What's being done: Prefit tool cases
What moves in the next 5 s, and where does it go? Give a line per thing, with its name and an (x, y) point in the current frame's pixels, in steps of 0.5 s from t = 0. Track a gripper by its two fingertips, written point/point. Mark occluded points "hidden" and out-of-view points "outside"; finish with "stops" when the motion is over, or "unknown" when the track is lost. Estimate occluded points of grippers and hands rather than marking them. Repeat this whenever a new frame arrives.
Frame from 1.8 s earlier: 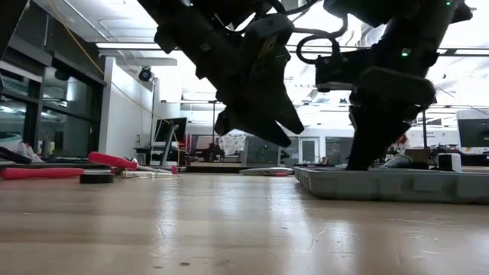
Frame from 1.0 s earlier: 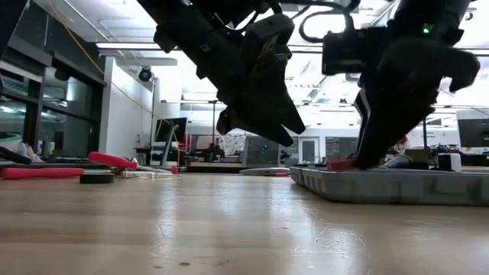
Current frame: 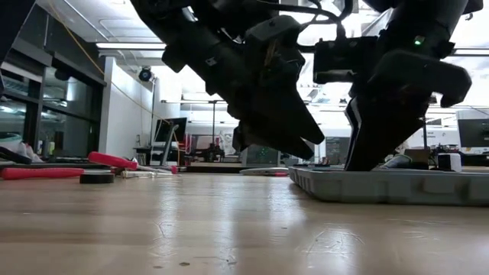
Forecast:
robot's left gripper: (311, 153)/(320, 139) (305, 159)/(313, 148) (305, 180)/(310, 174) (306, 163)/(306, 163) (300, 173)/(300, 173) (306, 168)/(306, 168) (314, 161)/(314, 161) (335, 150)/(335, 150) (300, 189)/(300, 189) (301, 202)/(301, 202) (306, 188)/(306, 188)
robot's right gripper: (352, 181)/(350, 180) (337, 185)/(337, 184) (332, 184)/(331, 184) (330, 185)/(330, 184) (331, 198)/(331, 197) (331, 199)/(331, 197) (333, 200)/(332, 198) (333, 200)/(332, 199) (335, 201)/(334, 200) (335, 202)/(335, 200) (332, 198)/(332, 196)

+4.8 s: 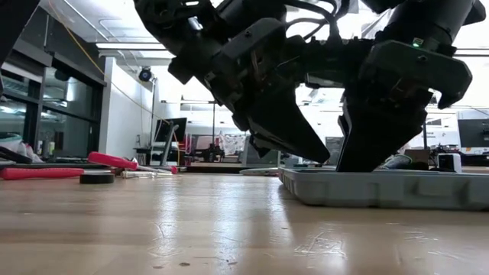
robot's left gripper: (304, 201)/(304, 201) (302, 185)/(302, 185) (299, 170)/(300, 167) (286, 169)/(289, 157) (282, 155)/(286, 142) (302, 153)/(302, 153) (307, 181)/(307, 181) (299, 205)/(299, 205) (300, 213)/(300, 213) stops
robot's right gripper: (335, 199)/(334, 198) (330, 194)/(330, 193) (328, 184)/(328, 183) (322, 177)/(323, 177) (324, 177)/(325, 177) (323, 176)/(324, 176) (325, 177)/(325, 177) (330, 178)/(331, 178) (334, 140)/(336, 142) (357, 171)/(357, 171) (368, 141)/(368, 141)

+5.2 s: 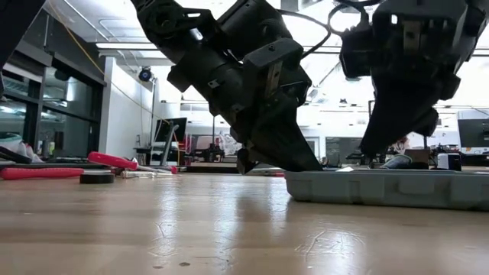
grey plastic tool case: (399, 189) (399, 189) (398, 188) (397, 188) (398, 187) (397, 186) (394, 186) (390, 186) (383, 186) (377, 186) (371, 186)
robot's left gripper: (299, 213)/(299, 213) (300, 212)/(300, 212) (300, 211)/(300, 211) (301, 211)/(301, 211) (316, 177)/(316, 177) (312, 171)/(312, 171) (315, 124)/(315, 124) (295, 161)/(295, 161) (301, 170)/(301, 170) (298, 192)/(298, 192) (259, 115)/(259, 115)
robot's right gripper: (366, 154)/(366, 154) (351, 174)/(351, 174) (345, 185)/(345, 185) (352, 199)/(352, 199) (349, 196)/(349, 196) (345, 166)/(345, 166) (338, 163)/(338, 163) (330, 184)/(330, 184) (327, 181)/(327, 181) (328, 174)/(328, 174) (337, 103)/(337, 103)

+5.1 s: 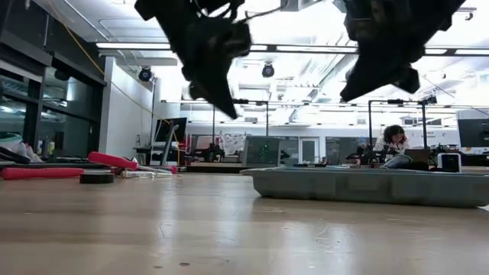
metal tool with curved red handle: (127, 163) (127, 163) (127, 163) (126, 164) (127, 162) (153, 150) (229, 126) (305, 102) (364, 91) (361, 131) (340, 152)
robot's left gripper: (237, 117)/(237, 117) (190, 135)/(191, 135) (147, 135)/(150, 135) (116, 156)/(120, 155) (95, 170)/(99, 171) (114, 153)/(116, 153) (186, 112)/(187, 107) (254, 129)/(252, 124) (290, 135)/(288, 129) (299, 147)/(298, 141) (298, 151)/(297, 145)
robot's right gripper: (345, 99)/(345, 99) (391, 107)/(391, 107) (424, 112)/(424, 112) (424, 113)/(424, 113) (420, 111)/(420, 111) (421, 112)/(421, 112) (412, 108)/(412, 108) (411, 108)/(411, 108) (411, 111)/(411, 111) (408, 124)/(408, 124) (411, 125)/(411, 125)

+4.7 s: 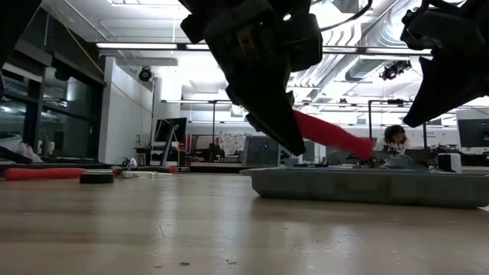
grey plastic tool case: (369, 186) (354, 187) (351, 187) (355, 186) (355, 186) (358, 188) (364, 187) (361, 187) (361, 186) (331, 186) (300, 186)
metal tool with curved red handle: (359, 147) (327, 155) (329, 154) (322, 160) (308, 168) (306, 170) (312, 170) (310, 170) (313, 170) (287, 169) (260, 169)
robot's left gripper: (299, 150)/(297, 144) (284, 159)/(282, 154) (272, 160)/(271, 155) (261, 163)/(260, 155) (269, 134)/(269, 120) (261, 150)/(261, 145) (252, 161)/(252, 157) (264, 156)/(265, 152) (281, 136)/(282, 133) (263, 176)/(263, 173) (203, 196)/(201, 194)
robot's right gripper: (410, 125)/(410, 125) (405, 121)/(405, 121) (373, 151)/(373, 151) (369, 152)/(369, 152) (340, 139)/(340, 139) (331, 186)/(331, 186) (330, 155)/(330, 155) (345, 176)/(345, 176) (393, 138)/(393, 138) (398, 184)/(398, 184) (347, 175)/(347, 175)

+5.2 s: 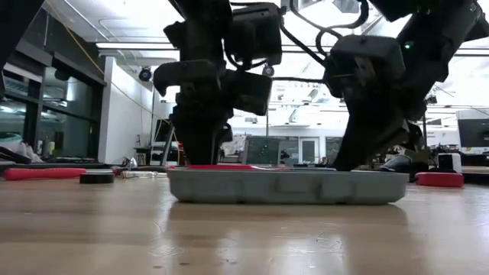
red-handled hammer: (66, 173) (66, 173) (66, 173) (66, 173) (66, 173) (66, 173) (66, 173) (66, 173) (66, 173) (91, 151) (122, 123)
robot's left gripper: (207, 185)/(204, 183) (208, 126)/(208, 123) (209, 66)/(213, 63) (213, 56)/(218, 54) (214, 75)/(216, 73) (190, 92)/(193, 90) (132, 127)/(137, 126) (89, 157)/(99, 157) (52, 185)/(68, 185) (66, 179)/(70, 179) (116, 132)/(121, 130)
robot's right gripper: (340, 171)/(340, 171) (330, 110)/(330, 110) (334, 43)/(334, 43) (340, 41)/(340, 41) (337, 55)/(337, 55) (345, 68)/(345, 68) (352, 69)/(352, 69) (359, 74)/(359, 74) (361, 76)/(361, 76) (364, 78)/(364, 78) (364, 79)/(364, 79)

